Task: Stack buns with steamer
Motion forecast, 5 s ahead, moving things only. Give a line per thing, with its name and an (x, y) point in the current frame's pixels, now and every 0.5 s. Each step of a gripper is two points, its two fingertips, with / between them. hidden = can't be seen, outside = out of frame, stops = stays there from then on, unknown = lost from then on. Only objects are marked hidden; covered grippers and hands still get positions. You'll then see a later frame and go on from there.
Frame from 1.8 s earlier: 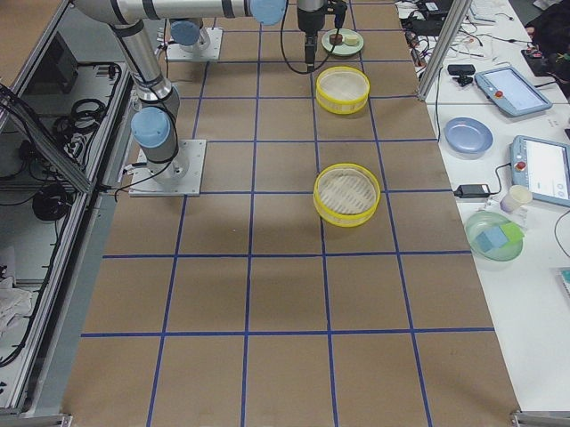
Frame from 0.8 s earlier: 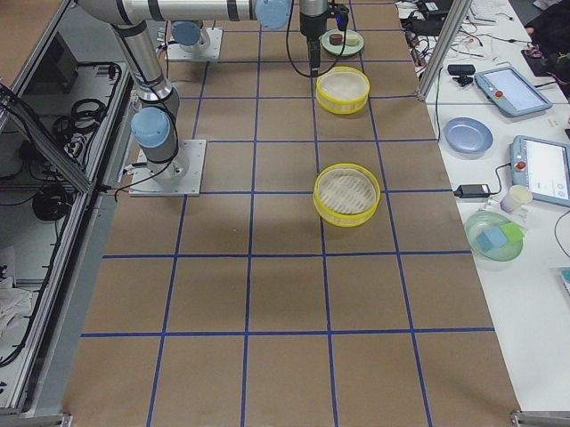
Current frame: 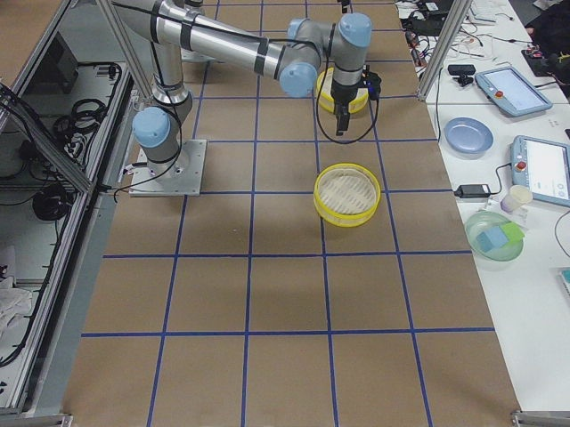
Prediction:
yellow steamer basket: (346, 194) (346, 194) (346, 194) (346, 194) (346, 190) (345, 187) (345, 166) (346, 145) (346, 124) (341, 87) (341, 79)
left gripper: (340, 135)/(342, 127) (348, 187)/(350, 179) (352, 214)/(354, 206) (353, 225)/(355, 218) (354, 220)/(355, 214) (354, 213)/(354, 210) (352, 191)/(352, 187) (349, 168)/(349, 164) (347, 145)/(347, 141) (333, 102)/(334, 99) (333, 94)/(333, 91)
right gripper: (345, 15)/(346, 12) (347, 30)/(349, 25) (349, 37)/(351, 32) (351, 40)/(353, 35) (353, 45)/(355, 39) (355, 51)/(358, 44) (351, 50)/(354, 43) (347, 50)/(350, 43) (343, 49)/(346, 43) (341, 68)/(344, 62) (340, 60)/(343, 54)

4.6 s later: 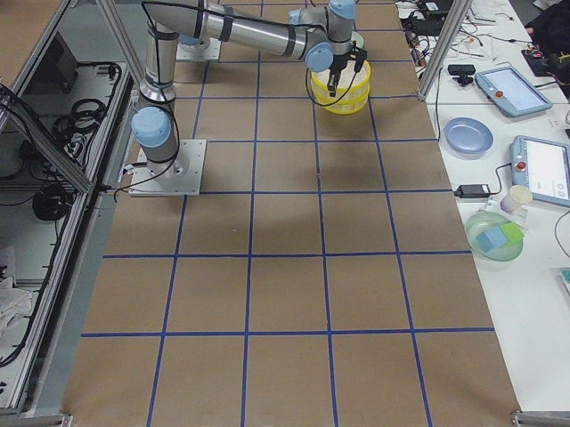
left gripper: (331, 96)/(332, 93) (333, 94)/(334, 90) (334, 91)/(335, 88) (336, 89)/(337, 86) (336, 91)/(337, 88) (336, 94)/(337, 90) (336, 94)/(337, 90) (336, 92)/(337, 87) (336, 90)/(337, 84) (333, 71)/(334, 65) (312, 59)/(313, 53)
right gripper: (340, 71)/(344, 65) (340, 58)/(343, 52) (339, 46)/(343, 40) (338, 33)/(342, 27) (337, 35)/(342, 30) (336, 38)/(341, 34) (335, 38)/(341, 34) (335, 35)/(342, 31) (335, 31)/(343, 29) (335, 30)/(344, 29) (336, 45)/(346, 44)

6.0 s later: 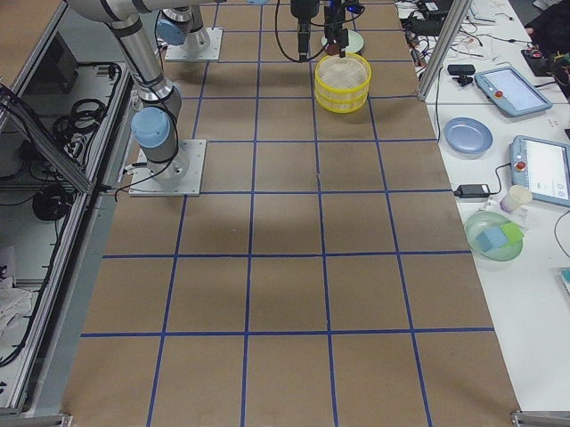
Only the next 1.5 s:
brown bun: (334, 48) (333, 72) (333, 78) (334, 84)

